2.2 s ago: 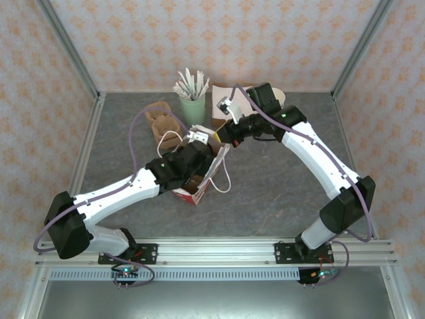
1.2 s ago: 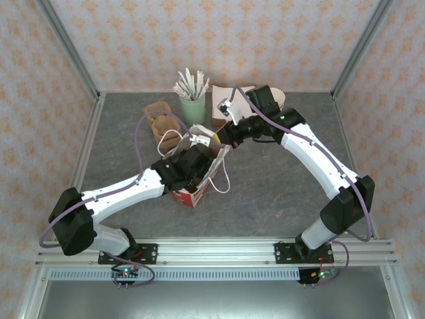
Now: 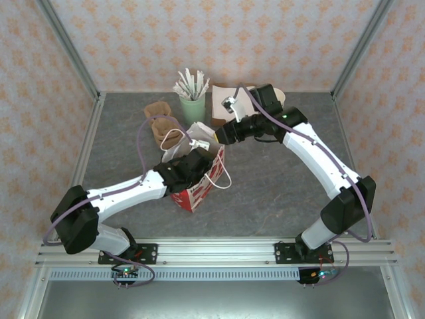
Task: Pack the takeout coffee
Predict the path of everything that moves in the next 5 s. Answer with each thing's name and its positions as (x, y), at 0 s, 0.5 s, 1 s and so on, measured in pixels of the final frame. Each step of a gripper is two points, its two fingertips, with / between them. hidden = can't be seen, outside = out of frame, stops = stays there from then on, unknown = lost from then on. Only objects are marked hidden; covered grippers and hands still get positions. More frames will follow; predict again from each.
red and white paper bag: (195, 167) (195, 168) (196, 168) (197, 168) (198, 166) (198, 163) (197, 161) (197, 161) (198, 162) (208, 167) (222, 170)
coffee cup with black lid: hidden hidden hidden hidden (209, 163) (208, 160) (207, 159) (207, 159) (209, 159) (215, 164) (227, 168)
brown pulp cup carrier: hidden hidden (199, 178) (199, 178) (199, 176) (198, 175) (198, 173) (198, 173) (199, 174) (207, 178) (221, 181)
robot's left gripper: (195, 161)/(208, 165) (195, 161)/(209, 164) (193, 158)/(212, 163) (192, 151)/(216, 157) (194, 142)/(219, 147) (191, 133)/(216, 137) (183, 107)/(209, 111) (170, 121)/(193, 124) (174, 138)/(192, 140) (191, 152)/(209, 151) (195, 155)/(216, 155)
robot's right gripper: (214, 137)/(221, 132) (213, 136)/(221, 132) (213, 136)/(218, 133) (213, 136)/(217, 134) (212, 137)/(218, 133) (218, 126)/(227, 122) (224, 113)/(235, 112) (222, 116)/(234, 115) (222, 117)/(235, 116) (219, 120)/(232, 119) (220, 114)/(232, 113)

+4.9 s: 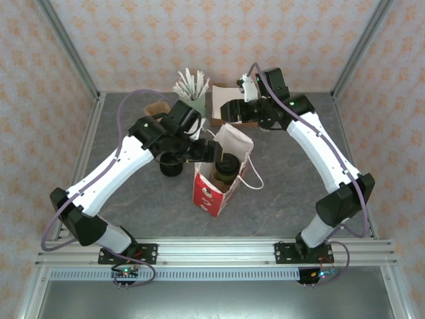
robot's left gripper: (199, 158)/(219, 157) (159, 128)/(183, 127) (152, 117)/(177, 114) (159, 114)/(182, 111) (155, 88)/(179, 84) (154, 74)/(175, 68) (161, 75)/(182, 72) (184, 85)/(200, 84) (190, 81)/(201, 80) (194, 83)/(202, 82) (194, 82)/(202, 81)
robot's right gripper: (221, 115)/(233, 114) (223, 122)/(234, 118) (228, 138)/(237, 132) (228, 147)/(236, 140) (227, 133)/(238, 126) (229, 97)/(243, 98) (236, 111)/(249, 116) (246, 113)/(260, 119) stops

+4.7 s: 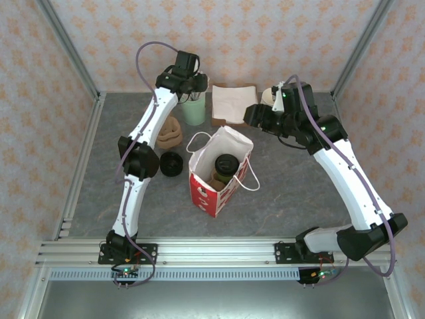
white wrapped straw: (198, 92) (198, 92) (198, 90) (196, 80) (197, 97) (198, 114) (200, 132) (209, 154) (216, 171) hidden hidden
robot's left gripper: (194, 82)/(202, 82) (195, 81)/(203, 81) (198, 78)/(201, 78) (193, 61)/(194, 62) (193, 47)/(194, 47) (173, 72)/(174, 72) (196, 113)/(196, 113) (203, 140)/(203, 140) (194, 135)/(211, 147) (189, 131)/(207, 143) (186, 138)/(204, 149)
robot's right gripper: (246, 116)/(260, 120) (246, 115)/(260, 120) (246, 114)/(260, 119) (245, 111)/(259, 116) (249, 101)/(264, 106) (239, 86)/(254, 89) (230, 93)/(244, 95) (228, 98)/(241, 100) (226, 102)/(240, 103) (225, 100)/(242, 101) (225, 104)/(242, 104)

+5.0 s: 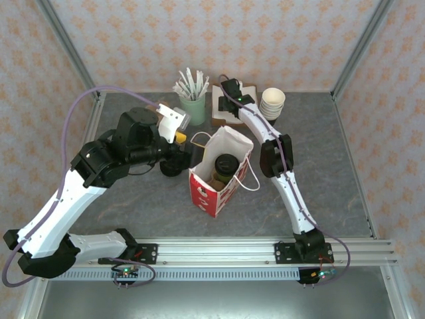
white paper napkin: (234, 104) (234, 104) (234, 101) (232, 93) (234, 71) (233, 65) (218, 120) (218, 148) (222, 151) (226, 153) (229, 154)
robot's left gripper: (186, 138)/(204, 149) (183, 140)/(201, 150) (181, 140)/(199, 149) (181, 141)/(199, 151) (178, 139)/(197, 148) (168, 126)/(193, 131) (171, 130)/(192, 133) (179, 135)/(197, 140) (186, 138)/(202, 143) (194, 141)/(210, 146) (193, 141)/(209, 146)
robot's right gripper: (225, 104)/(242, 104) (226, 105)/(241, 106) (229, 104)/(237, 104) (230, 89)/(235, 90) (235, 61)/(238, 61) (238, 62)/(240, 62) (223, 121)/(224, 121) (224, 148)/(224, 148) (230, 152)/(231, 153) (234, 157)/(235, 158) (240, 159)/(240, 160)

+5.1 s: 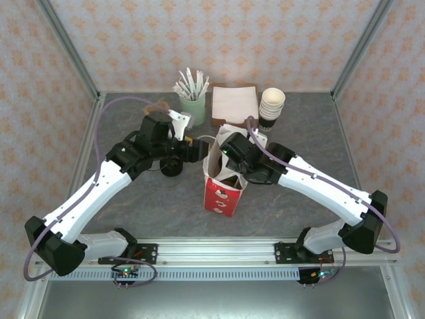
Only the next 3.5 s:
white paper napkin: (230, 154) (230, 157) (230, 160) stops
robot's left gripper: (192, 141)/(208, 146) (187, 141)/(204, 146) (184, 141)/(201, 147) (182, 141)/(199, 146) (152, 131)/(177, 134) (105, 145)/(134, 137) (106, 158)/(130, 148) (116, 157)/(139, 149)
robot's right gripper: (240, 160)/(240, 160) (234, 152)/(241, 155) (233, 145)/(242, 148) (232, 152)/(239, 155) (228, 129)/(238, 131) (294, 125)/(319, 135) (300, 154)/(325, 164) (293, 150)/(316, 158)

